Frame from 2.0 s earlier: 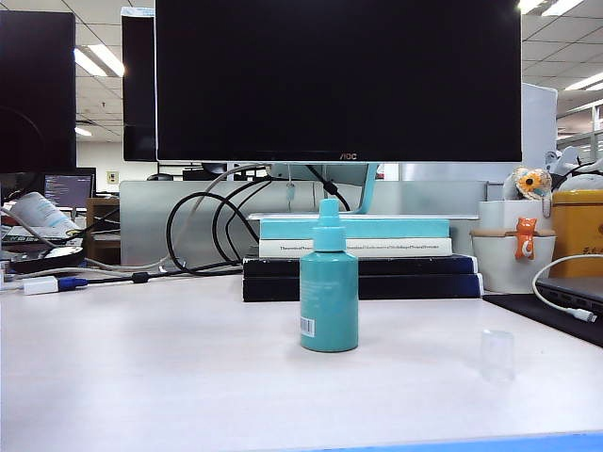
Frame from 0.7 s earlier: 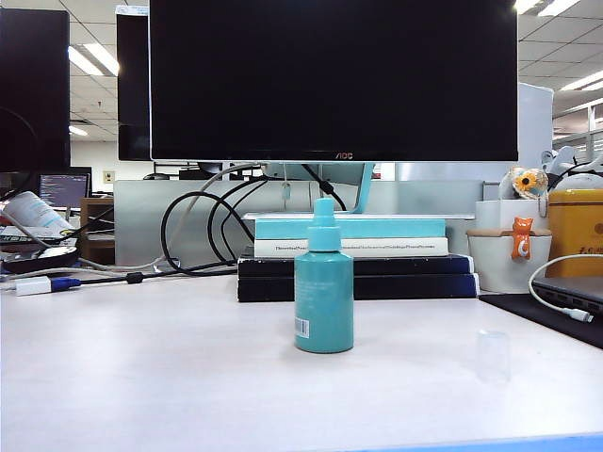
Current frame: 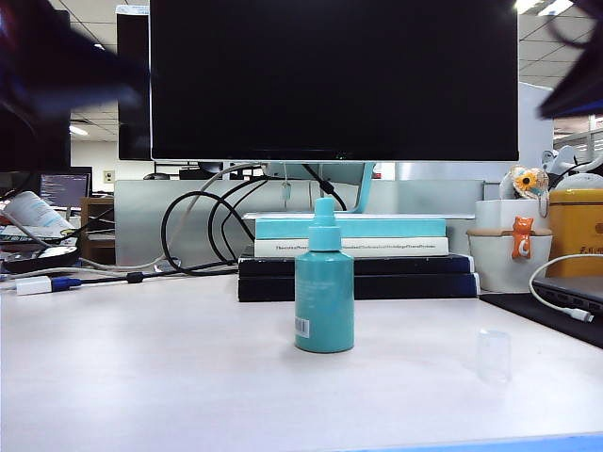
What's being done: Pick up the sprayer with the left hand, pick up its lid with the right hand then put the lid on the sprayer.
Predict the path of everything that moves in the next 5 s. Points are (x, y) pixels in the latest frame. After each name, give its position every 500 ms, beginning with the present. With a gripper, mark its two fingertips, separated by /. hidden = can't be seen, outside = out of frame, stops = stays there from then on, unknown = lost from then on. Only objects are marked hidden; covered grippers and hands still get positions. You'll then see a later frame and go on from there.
teal spray bottle: (326, 284) (326, 284) (326, 284) (326, 284) (326, 284) (332, 286) (335, 286) (336, 286) (339, 287) (340, 287) (344, 289)
clear plastic lid: (494, 355) (494, 355) (494, 355) (494, 355) (494, 355) (494, 355) (494, 355) (494, 355) (495, 353) (507, 339) (471, 209)
robot's left gripper: (140, 101)/(157, 84) (213, 202)/(223, 204) (271, 225)/(270, 219) (315, 280)/(323, 281) (329, 277)/(340, 275) (358, 281)/(365, 282) (359, 280)/(366, 281) (359, 280)/(366, 281) (361, 281)/(369, 282) (361, 282)/(369, 282) (365, 284)/(369, 281)
robot's right gripper: (538, 113)/(539, 113) (492, 113)/(504, 126) (484, 123)/(515, 157) (487, 157)/(520, 193) (456, 196)/(494, 222) (461, 256)/(503, 282) (465, 290)/(510, 302) (471, 306)/(517, 319) (448, 357)/(493, 372) (471, 360)/(484, 363) (449, 228)/(460, 231)

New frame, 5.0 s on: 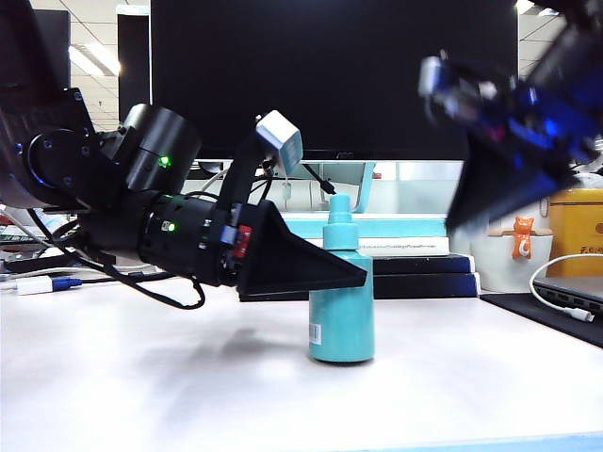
teal spray bottle: (341, 288) (383, 297) (402, 297) (416, 295) (418, 295) (418, 294) (418, 294) (418, 294) (418, 293) (406, 290) (401, 289)
clear plastic lid: (473, 215) (448, 148) (447, 148) (451, 152) (446, 153) (440, 167) (431, 171) (415, 181) (411, 196) (403, 204) (400, 207)
robot's left gripper: (364, 284)/(369, 281) (406, 289)/(412, 288) (426, 286)/(437, 287) (438, 286)/(451, 287) (439, 288)/(452, 291) (439, 288)/(453, 289) (439, 288)/(453, 289) (439, 288)/(452, 289) (439, 290)/(452, 290) (434, 292)/(448, 293) (405, 274)/(435, 274)
robot's right gripper: (449, 233)/(461, 235) (425, 155)/(436, 161) (420, 152)/(431, 159) (426, 157)/(437, 164) (421, 156)/(431, 164) (413, 178)/(423, 186) (404, 172)/(414, 180) (379, 179)/(390, 187) (380, 184)/(408, 201) (387, 159)/(424, 178) (446, 71)/(485, 85)

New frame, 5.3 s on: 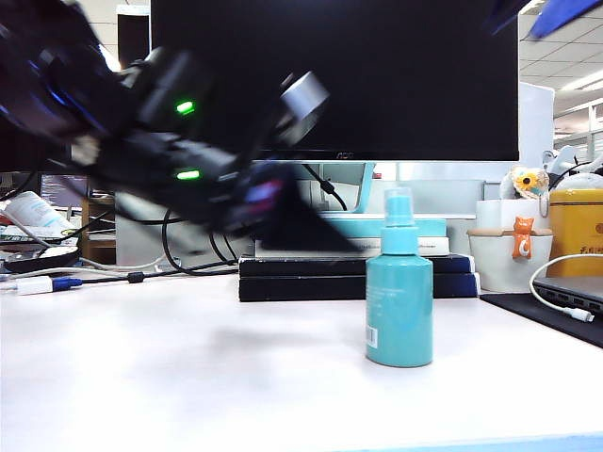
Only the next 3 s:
robot's left gripper: (349, 255)/(372, 252) (238, 193)/(264, 198) (121, 52)/(163, 45) outside outside outside outside
robot's right gripper: (491, 23)/(532, 35) outside outside outside outside outside outside

